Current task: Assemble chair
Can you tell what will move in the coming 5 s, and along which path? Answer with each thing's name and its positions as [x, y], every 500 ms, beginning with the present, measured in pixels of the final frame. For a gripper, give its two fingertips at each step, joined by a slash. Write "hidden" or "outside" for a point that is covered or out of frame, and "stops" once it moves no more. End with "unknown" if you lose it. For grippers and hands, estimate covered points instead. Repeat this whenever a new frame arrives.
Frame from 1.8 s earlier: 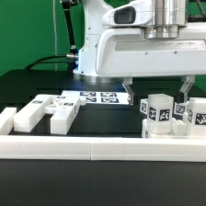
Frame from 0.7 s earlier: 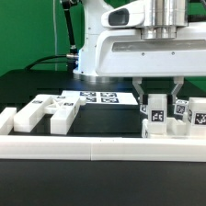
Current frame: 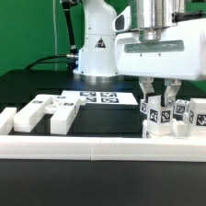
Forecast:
gripper: [153, 103]/[165, 105] [156, 103]/[164, 105] [150, 103]/[175, 107] [145, 104]/[180, 106] [142, 106]/[181, 106] [145, 106]/[178, 105] [152, 106]/[170, 106] [153, 105]/[168, 107] [155, 105]/[166, 107] [149, 103]/[174, 107] [142, 104]/[181, 106]

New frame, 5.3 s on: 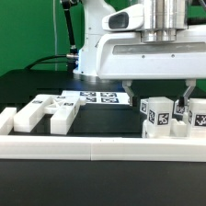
white chair leg: [160, 119] [160, 119] [158, 119] [155, 118] [156, 118] [157, 118] [158, 119] [158, 119] [158, 119] [157, 119] [156, 119]
gripper: [138, 105]/[178, 106] [138, 106]/[175, 105] [149, 106]/[165, 106] [147, 105]/[165, 106] [151, 105]/[166, 106] [153, 104]/[164, 106] [144, 103]/[172, 107] [139, 103]/[179, 105] [138, 105]/[178, 104] [140, 105]/[171, 104] [148, 105]/[165, 104]

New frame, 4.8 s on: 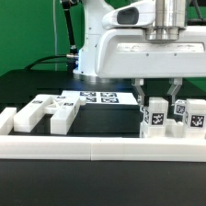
white chair leg: [156, 119] [156, 118] [153, 117] stops
gripper: [148, 105]/[164, 104] [148, 104]/[165, 104] [140, 103]/[169, 105] [140, 94]/[179, 96] [140, 91]/[178, 92] [139, 91]/[177, 93] [135, 104]/[171, 105] [133, 118]/[168, 120] [132, 126]/[166, 129] [136, 131]/[159, 134] [139, 131]/[156, 133]

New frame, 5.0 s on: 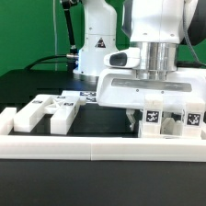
white chair leg: [152, 117] [147, 97] [139, 97] [132, 97] [122, 113] [116, 118] [113, 121] stops
white chair leg: [193, 119] [188, 99] [180, 99] [173, 98] [161, 116] [152, 123] [146, 126] stops
white chair seat: [169, 132] [164, 113] [157, 110] [150, 104] [142, 107] [136, 104] stops
gripper: [139, 131]/[156, 133] [134, 116]/[152, 117] [130, 109]/[147, 111] [124, 93]/[141, 95] [117, 94]/[134, 98] [114, 90]/[129, 94] [108, 88]/[132, 95] [99, 92]/[129, 100] [88, 85]/[120, 90] [87, 84]/[119, 88] [82, 84]/[117, 86]

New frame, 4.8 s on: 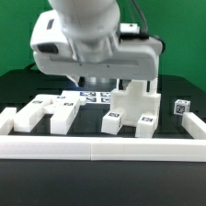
white chair backrest: [51, 110] [51, 110] [51, 110] [51, 110] [51, 110] [51, 110] [51, 110] [51, 110] [51, 110] [51, 110] [54, 100]
gripper: [85, 85]/[119, 87] [81, 86]/[117, 87] [70, 91]/[106, 91] [61, 97]/[95, 97] [44, 104]/[78, 106] [41, 108]/[74, 110] [43, 115]/[76, 117] [48, 122]/[80, 123] [51, 122]/[77, 123] [57, 122]/[71, 123] [58, 117]/[72, 117]

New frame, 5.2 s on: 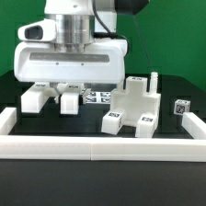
white chair leg: [114, 121] [114, 121] [114, 121] [114, 121] [115, 121] [120, 121] stops
white chair leg: [147, 126] [147, 126] [147, 126] [147, 126] [148, 126] [152, 127] stops
white chair seat: [136, 103] [136, 103] [136, 103] [136, 103] [138, 104] [144, 104] stops
white chair backrest: [56, 93] [62, 75] [68, 71] [81, 67] [94, 64] [112, 60] [130, 62] [144, 63] [149, 64] [152, 64] [151, 65]
gripper: [62, 106]/[76, 106] [70, 80]/[86, 80] [71, 80]/[86, 80] [91, 73]/[106, 74] [96, 73]/[111, 74] [120, 67]/[136, 67] [135, 71]/[151, 72] [142, 69]/[156, 71] [150, 70]/[165, 71] [153, 71]/[168, 72] [153, 72]/[168, 73]

